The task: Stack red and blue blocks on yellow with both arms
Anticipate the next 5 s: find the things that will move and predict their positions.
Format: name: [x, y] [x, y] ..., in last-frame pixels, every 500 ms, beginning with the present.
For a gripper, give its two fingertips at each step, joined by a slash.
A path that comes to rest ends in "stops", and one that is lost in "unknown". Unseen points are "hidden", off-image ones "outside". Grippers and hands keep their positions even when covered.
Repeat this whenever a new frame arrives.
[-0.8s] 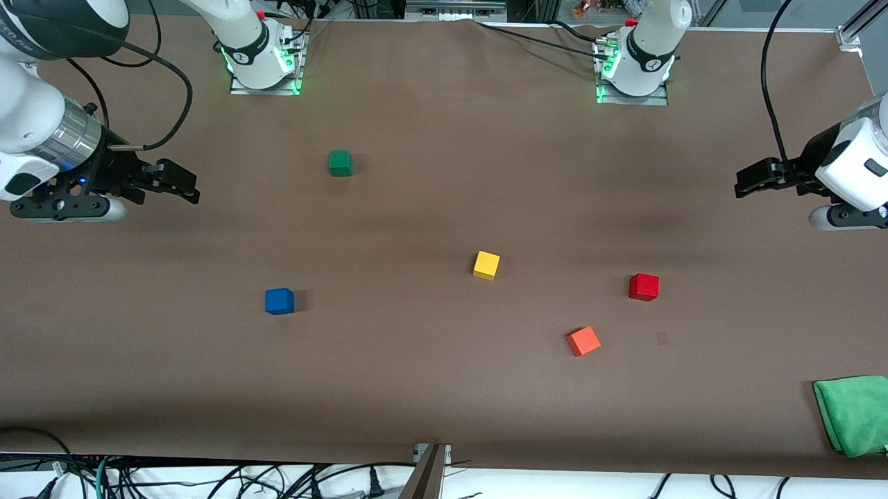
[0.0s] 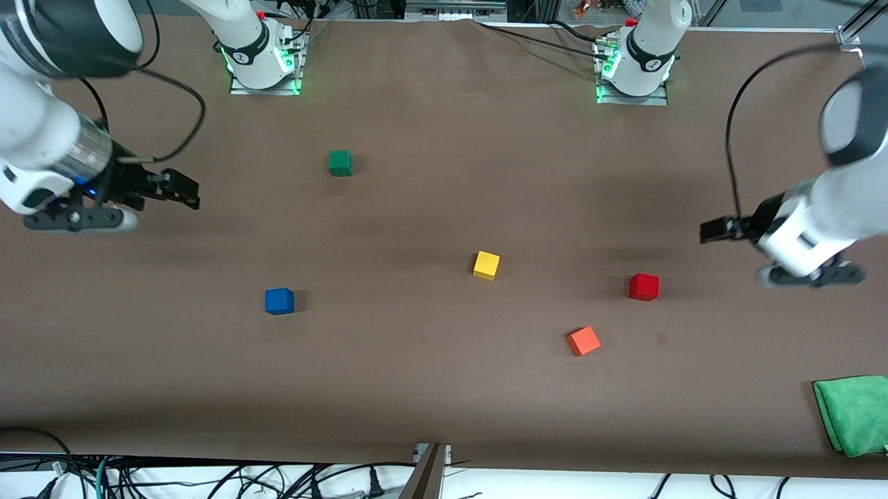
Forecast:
red block: [644, 287] [644, 287] [644, 287] [641, 287] [621, 288] hidden [490, 255] stops
blue block: [279, 301] [279, 301] [279, 301] [278, 299] [267, 287] [250, 270] [244, 261] [246, 261] [247, 263] [250, 265] [277, 264]
robot's left gripper: [701, 239]/[751, 238] [642, 285]/[680, 285] [626, 286]/[663, 289] [625, 285]/[657, 288] [630, 289]/[652, 292] [547, 270]/[570, 275] [480, 246]/[502, 251] [472, 248]/[494, 254] [474, 251]/[496, 257] [476, 255]/[498, 260] [477, 254]/[518, 261]
robot's right gripper: [146, 208]/[196, 207] [223, 280]/[264, 280] [251, 304]/[288, 303] [262, 309]/[291, 310] [260, 305]/[282, 305] [229, 274]/[255, 272] [226, 272]/[253, 269] [228, 273]/[255, 270] [227, 275]/[255, 273] [231, 276]/[258, 275] [242, 277]/[269, 276]

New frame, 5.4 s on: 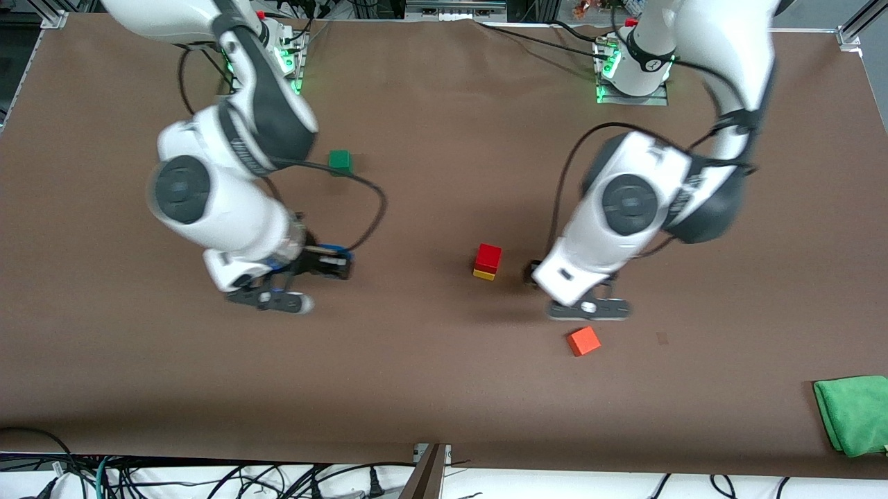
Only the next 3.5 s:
blue block: [334, 261] [426, 249] [487, 243] stops
robot's left gripper: [534, 283]/[580, 284] [672, 259]/[728, 261] [764, 204]/[821, 206] [754, 204]/[810, 206] stops
robot's right gripper: [317, 271]/[342, 275] [452, 244]/[474, 252] [476, 249]/[497, 257] [475, 250]/[496, 257] [467, 248]/[501, 260] [425, 251]/[464, 268] [275, 236]/[324, 248] [155, 190]/[207, 190]

